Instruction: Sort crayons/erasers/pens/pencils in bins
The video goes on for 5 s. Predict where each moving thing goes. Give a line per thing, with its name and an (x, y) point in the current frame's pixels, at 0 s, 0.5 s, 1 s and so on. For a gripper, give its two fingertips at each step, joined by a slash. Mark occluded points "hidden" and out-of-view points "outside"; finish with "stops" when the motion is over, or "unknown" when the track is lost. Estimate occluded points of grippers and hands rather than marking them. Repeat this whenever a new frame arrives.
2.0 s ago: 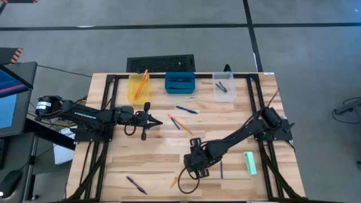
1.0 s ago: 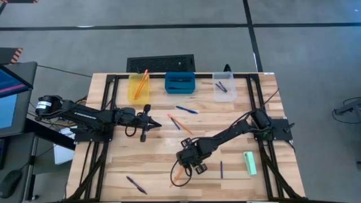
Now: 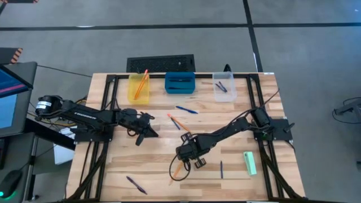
orange pencil: (176, 173) (168, 161) (168, 161) (168, 160) (169, 159) (168, 157) (170, 148) (165, 146) (158, 143) (155, 140) (154, 138)
robot's right gripper: (191, 155)/(189, 152) (191, 152)/(190, 150) (188, 154)/(186, 151) (186, 157)/(184, 150) (186, 154)/(185, 151) (186, 151)/(186, 149) (187, 144)/(186, 143) (181, 139)/(180, 138) (171, 134)/(171, 133) (168, 131)/(167, 130) (167, 131)/(166, 130)

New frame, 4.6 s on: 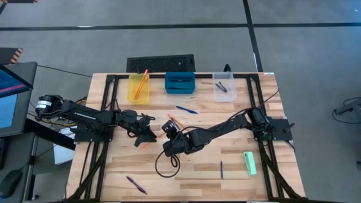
orange pencil: (154, 140) (154, 138) (155, 134) (161, 117) (156, 96) (150, 77) (146, 69) (143, 67) (140, 70) (141, 74) (142, 78)
robot's left gripper: (157, 138)/(157, 141) (157, 139)/(157, 140) (158, 135)/(158, 135) (161, 120)/(161, 120) (157, 97)/(157, 97) (149, 79)/(149, 79) (145, 71)/(145, 71) (144, 68)/(144, 68) (141, 72)/(141, 73) (142, 79)/(142, 79) (143, 82)/(143, 82)
robot's right gripper: (168, 131)/(167, 130) (167, 131)/(166, 129) (169, 128)/(166, 123) (180, 128)/(179, 122) (193, 124)/(193, 124) (202, 120)/(202, 120) (191, 124)/(191, 124) stops

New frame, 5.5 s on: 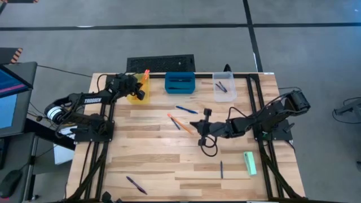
blue pen: (187, 109) (187, 109) (187, 109) (187, 109) (187, 109) (187, 109) (187, 109) (188, 108) (189, 105) (187, 92) (181, 85)
robot's left gripper: (142, 84)/(142, 84) (141, 82)/(143, 84) (154, 89)/(154, 89) (158, 95)/(158, 95) stops
robot's right gripper: (190, 122)/(190, 122) (189, 121)/(189, 121) (191, 113)/(191, 113) (194, 111)/(196, 106) (190, 110)/(193, 103) (188, 113)/(190, 107) (190, 112)/(191, 108) (191, 111)/(191, 109) (191, 109)/(191, 107) (185, 89)/(186, 87) (181, 85)/(182, 83)

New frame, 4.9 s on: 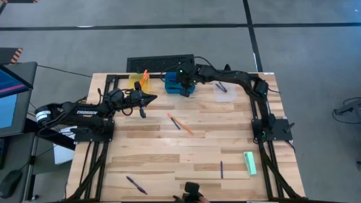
robot's left gripper: (157, 96)/(157, 96) (157, 96)/(157, 96) (157, 96)/(157, 96) (157, 96)/(157, 96) (158, 98)/(158, 98) (159, 102)/(159, 102) (159, 103)/(159, 103) (163, 109)/(163, 109) (164, 112)/(164, 112) stops
robot's right gripper: (181, 84)/(182, 82) (182, 86)/(182, 84) (183, 88)/(183, 86) (182, 89)/(183, 84) (185, 83)/(185, 83) (188, 84)/(188, 84) (194, 92)/(194, 92) (195, 101)/(195, 101) (198, 107)/(198, 107) (198, 113)/(198, 113) (201, 135)/(201, 134)

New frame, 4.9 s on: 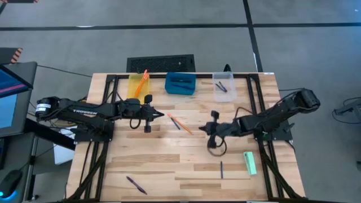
robot's left gripper: (164, 115)/(164, 115) (163, 113)/(163, 113) (162, 117)/(162, 117) (162, 121)/(162, 121) stops
robot's right gripper: (199, 129)/(199, 129) (210, 154)/(210, 154) (223, 171)/(227, 169) (221, 173)/(228, 171) (220, 171)/(224, 170) (218, 171)/(220, 170) (218, 170)/(220, 169) (219, 168)/(220, 167) (218, 156)/(219, 155) (214, 123)/(214, 122) (219, 86)/(220, 85)

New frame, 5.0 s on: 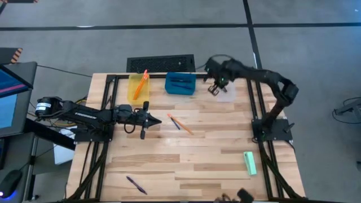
orange pencil: (180, 124) (180, 124) (180, 124) (180, 124) (180, 124) (180, 124) (180, 124) (180, 124) (180, 124) (180, 123) (185, 117)
dark blue crayon: (175, 123) (175, 123) (175, 123) (175, 123) (175, 123) (175, 123) (175, 123) (175, 123) (175, 123) (174, 127) (174, 131)
robot's left gripper: (162, 122)/(162, 122) (162, 116)/(162, 116) (161, 113)/(161, 113) (161, 112)/(161, 112) (159, 108)/(159, 108) stops
robot's right gripper: (219, 86)/(220, 85) (222, 86)/(223, 86) (223, 87)/(224, 86) (223, 84)/(226, 80) (214, 86)/(215, 85) (197, 114)/(198, 112) (187, 131)/(190, 125) (185, 132)/(188, 127) (188, 129)/(190, 126) (190, 126)/(190, 126) (193, 122)/(193, 122)

